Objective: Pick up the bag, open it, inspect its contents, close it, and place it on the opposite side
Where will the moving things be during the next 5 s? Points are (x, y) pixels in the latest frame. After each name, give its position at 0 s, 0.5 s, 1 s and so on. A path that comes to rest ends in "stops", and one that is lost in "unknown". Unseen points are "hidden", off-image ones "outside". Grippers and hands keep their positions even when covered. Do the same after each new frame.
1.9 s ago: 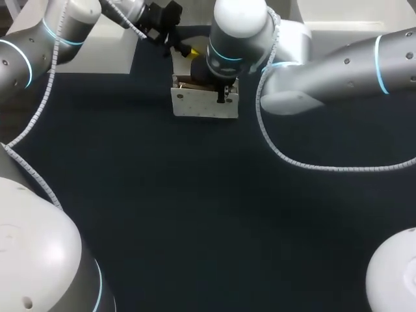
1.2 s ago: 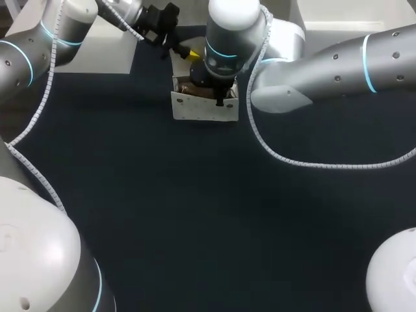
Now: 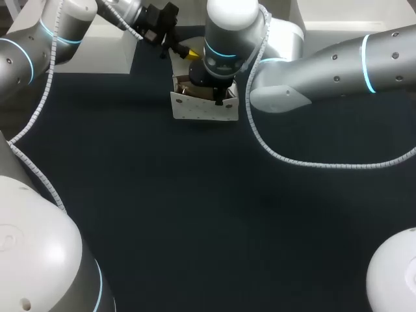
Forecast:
white handbag: (205, 86) (205, 90) (206, 93) (207, 91) (205, 92) (203, 96) (201, 100) (200, 103) (200, 104) stops
robot's left gripper: (194, 53) (195, 57) (196, 60) (197, 58) (197, 59) (195, 61) (195, 70) (194, 76) (195, 82) stops
robot's right gripper: (218, 89) (218, 77) (221, 75) (221, 75) (224, 70) (222, 81) (220, 99) (222, 107) (217, 112) (220, 117) (218, 114)

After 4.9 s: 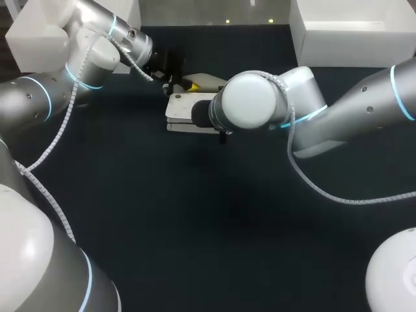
robot's left gripper: (196, 84) (194, 85) (195, 87) (192, 93) (189, 83) (190, 93) (189, 100) (190, 96) (189, 101) stops

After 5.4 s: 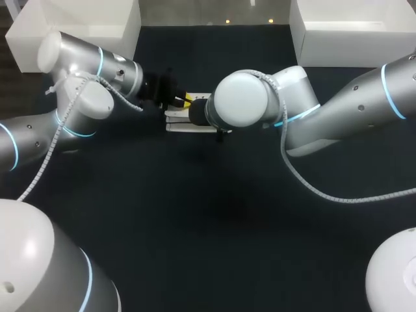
robot's left gripper: (188, 101) (187, 103) (193, 100) (189, 102) (194, 99) (190, 101) (192, 96) (185, 89) (177, 88) (172, 94) (170, 93)
robot's right gripper: (216, 114) (217, 114) (217, 114) (216, 114) (217, 113) (216, 114) (217, 114) (217, 114) (224, 102) (228, 91) (230, 88)

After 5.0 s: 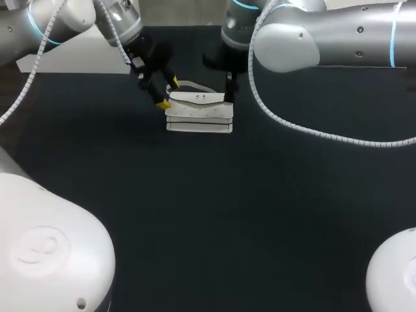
robot's left gripper: (170, 93) (170, 84) (166, 85) (165, 86) (162, 92) (158, 98) (163, 100) (168, 100) (171, 101) stops
robot's right gripper: (230, 88) (235, 77) (245, 75) (246, 77) (245, 83) (246, 94) (237, 100) (235, 100) (233, 101) stops

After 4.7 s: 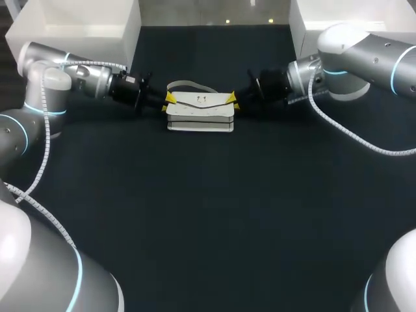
white handbag: (200, 110) (200, 111) (200, 111) (201, 111) (200, 111) (199, 111) (192, 111) (181, 111) (167, 111) (142, 109) (113, 108)
robot's left gripper: (171, 103) (170, 101) (170, 103) (164, 102) (165, 108) (166, 109) (155, 108) (147, 107) (141, 106) (107, 107) (76, 105)
robot's right gripper: (231, 103) (231, 103) (231, 104) (242, 101) (253, 100) (259, 103) (276, 98) (276, 99) (284, 98) (316, 93) (329, 81)

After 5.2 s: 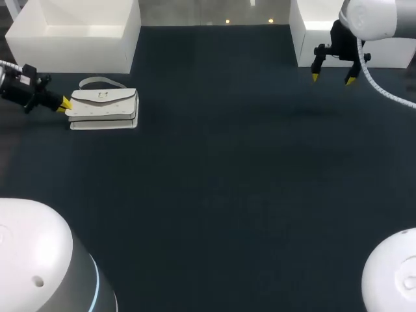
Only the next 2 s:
white handbag: (103, 107) (88, 103) (72, 98) (68, 93) (70, 91)
robot's left gripper: (67, 106) (47, 102) (35, 95) (30, 92) (33, 87)

